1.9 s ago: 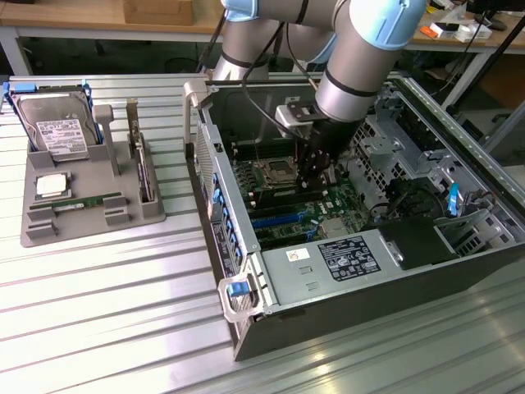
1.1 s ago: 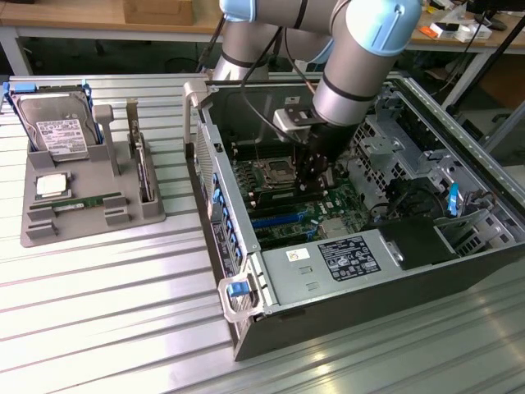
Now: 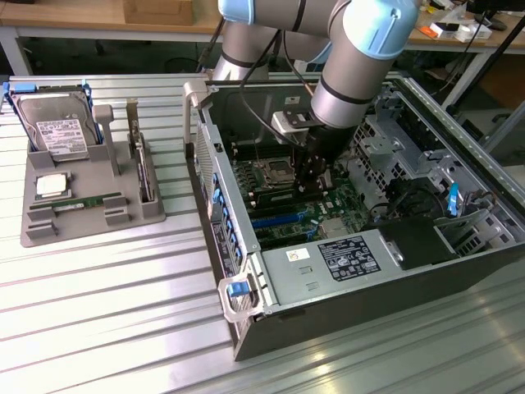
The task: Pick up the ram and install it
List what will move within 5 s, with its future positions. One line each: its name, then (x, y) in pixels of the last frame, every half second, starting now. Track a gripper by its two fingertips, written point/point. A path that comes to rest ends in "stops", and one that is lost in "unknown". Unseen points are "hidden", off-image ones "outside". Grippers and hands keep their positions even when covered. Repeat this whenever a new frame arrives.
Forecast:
gripper: (296, 193)/(297, 194) (296, 193)/(297, 194) (296, 194)/(296, 195) (296, 192)/(297, 193) (296, 192)/(297, 194) (295, 193)/(296, 195) (294, 193)/(294, 195) (293, 194)/(294, 196) (292, 193)/(295, 198) (294, 186)/(296, 190) (311, 184)/(311, 184)

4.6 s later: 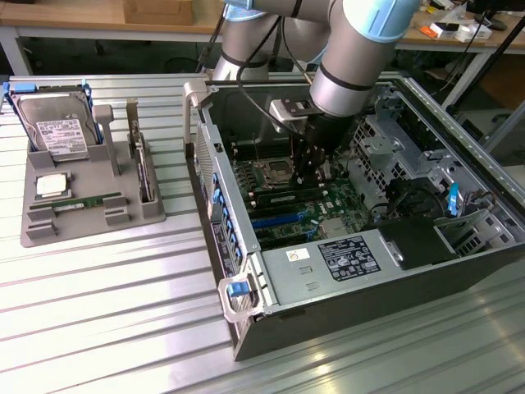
gripper: (295, 186)/(295, 186) (317, 183)/(317, 183) (329, 181)/(329, 181) (340, 176)/(340, 176) (345, 170)/(345, 170) (345, 169)/(345, 169) (340, 171)/(340, 171) (326, 181)/(326, 181) (323, 187)/(323, 187) (324, 189)/(324, 189) (318, 185)/(318, 185)

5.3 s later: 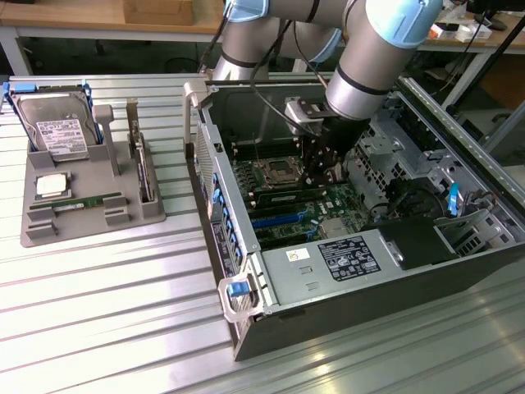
gripper: (301, 188)/(302, 188) (281, 193)/(281, 193) (267, 197)/(267, 197) (269, 193)/(269, 193) (288, 190)/(289, 190) (318, 183)/(318, 183) (335, 178)/(335, 178) (343, 163)/(344, 163) (345, 159)/(346, 159) stops

